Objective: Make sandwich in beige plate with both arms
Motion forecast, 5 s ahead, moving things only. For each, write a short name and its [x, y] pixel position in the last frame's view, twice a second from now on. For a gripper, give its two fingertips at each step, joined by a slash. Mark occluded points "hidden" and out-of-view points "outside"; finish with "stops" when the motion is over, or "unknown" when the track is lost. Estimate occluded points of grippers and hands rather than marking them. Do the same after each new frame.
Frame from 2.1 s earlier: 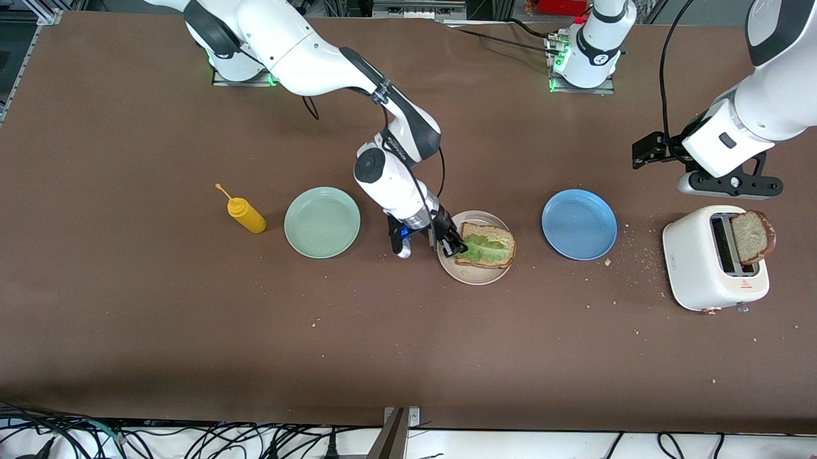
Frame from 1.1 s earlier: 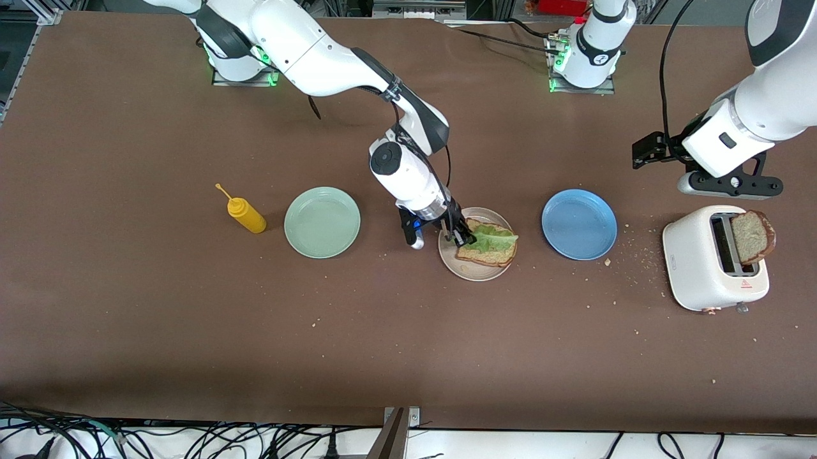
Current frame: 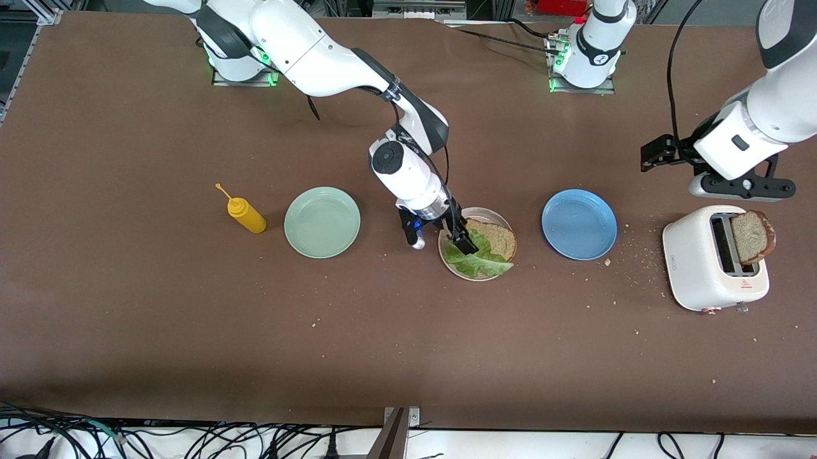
bread slice: [751, 237] [751, 237] [751, 237] [751, 237] [751, 237] [751, 237] [755, 237] [729, 235] [655, 228] [580, 222] [526, 226]
robot's left gripper: [644, 166]/[692, 170] [693, 202]/[743, 205] [745, 236]/[794, 239] [753, 245]/[796, 247] [740, 242]/[772, 243] [750, 240]/[755, 240] [763, 236]/[767, 236] [764, 238]/[768, 238] [718, 229]/[722, 230] [603, 223]/[605, 224] [513, 216]/[515, 217]
robot's right gripper: [464, 225]/[475, 250] [443, 219]/[458, 249] [367, 205]/[395, 231] [257, 209]/[296, 222] [157, 220]/[203, 220] [118, 227]/[164, 217] stops

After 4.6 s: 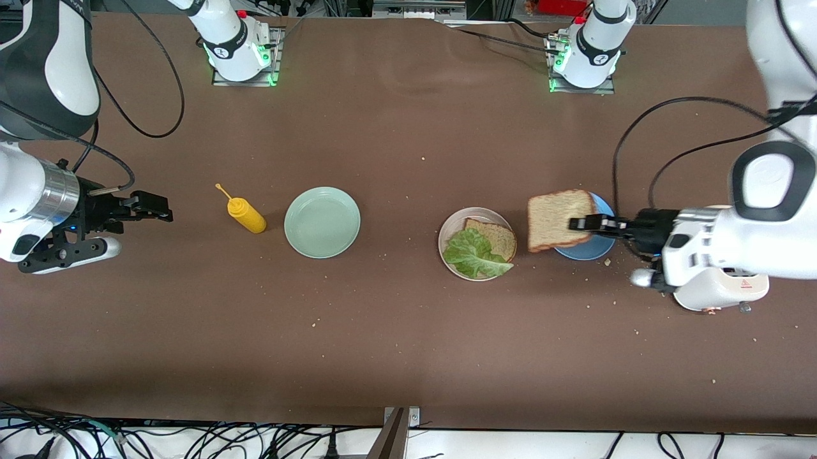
bread slice: [562, 221] [515, 228] [472, 236] [479, 238] [488, 238] stops
robot's left gripper: [574, 222]/[576, 223] [502, 222]/[504, 223] [480, 239]/[482, 239] [487, 242]/[488, 243] [499, 242]/[508, 246] [507, 242]/[530, 253] [531, 231]/[558, 245] [569, 223]/[606, 240] [606, 201]/[653, 219] [613, 167]/[663, 185] [625, 163]/[673, 176]

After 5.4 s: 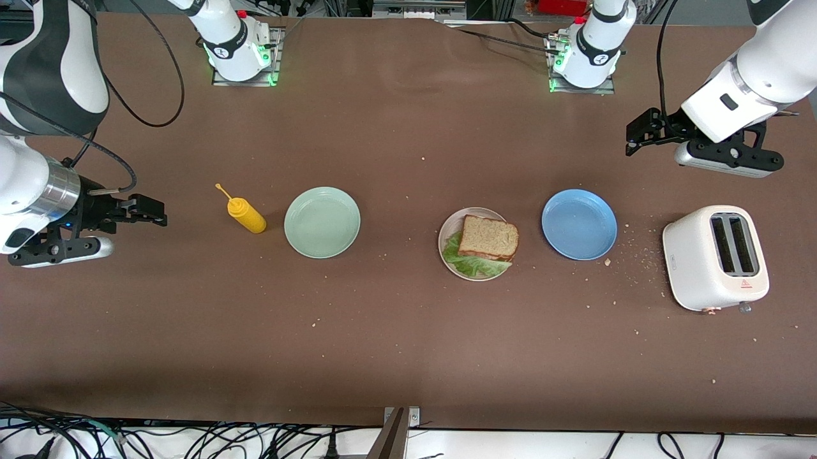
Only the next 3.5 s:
robot's left gripper: [629, 151]/[678, 160] [634, 145]/[682, 153] [636, 145]/[684, 153] [642, 147]/[693, 154] [642, 148]/[693, 154] [647, 144]/[699, 150] stops

